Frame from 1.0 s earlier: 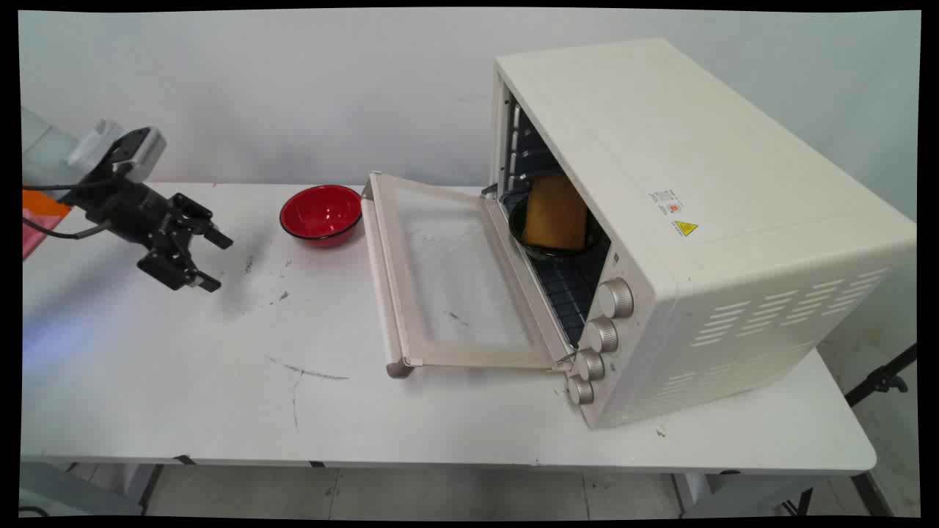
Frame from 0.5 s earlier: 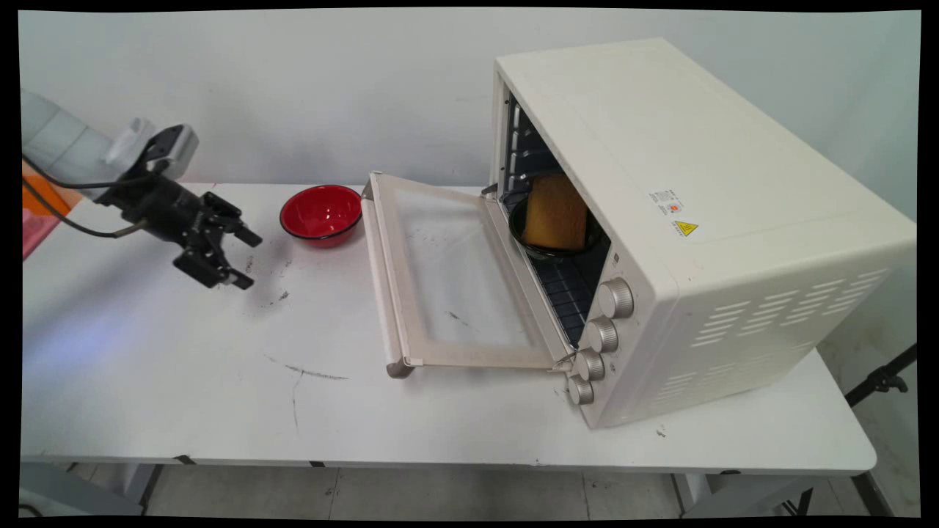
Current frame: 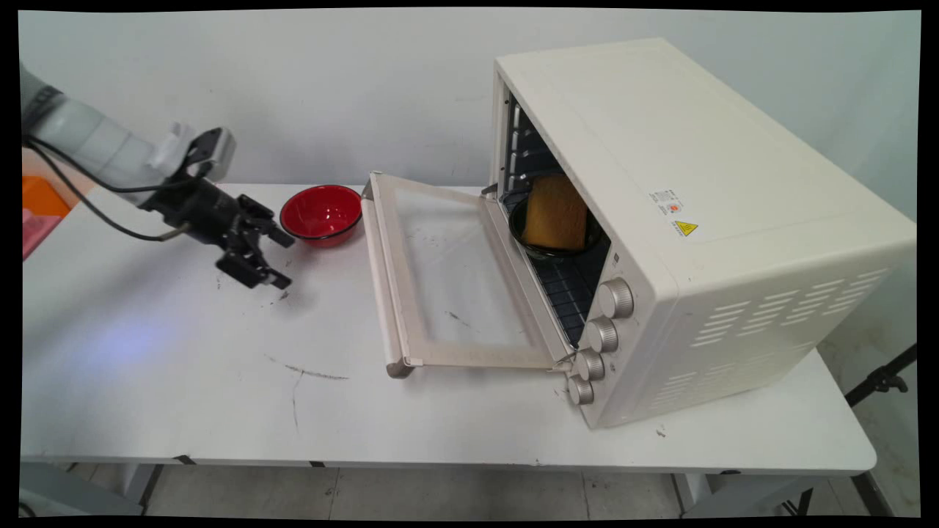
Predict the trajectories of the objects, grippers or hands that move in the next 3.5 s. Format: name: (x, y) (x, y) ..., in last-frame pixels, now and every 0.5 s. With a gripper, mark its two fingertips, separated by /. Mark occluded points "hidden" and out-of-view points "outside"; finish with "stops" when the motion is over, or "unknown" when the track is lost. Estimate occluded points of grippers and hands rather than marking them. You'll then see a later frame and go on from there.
oven door with glass window: (452, 274) (452, 274) (452, 274) (452, 273) (453, 271) (458, 264) (469, 253) (475, 246)
black robot gripper: (292, 242)/(289, 285) (339, 253)/(341, 286) (368, 270)/(368, 282) (381, 272)/(381, 280) (393, 271)/(392, 278) (410, 261)/(409, 268) (433, 241)/(433, 248) (446, 230)/(446, 238)

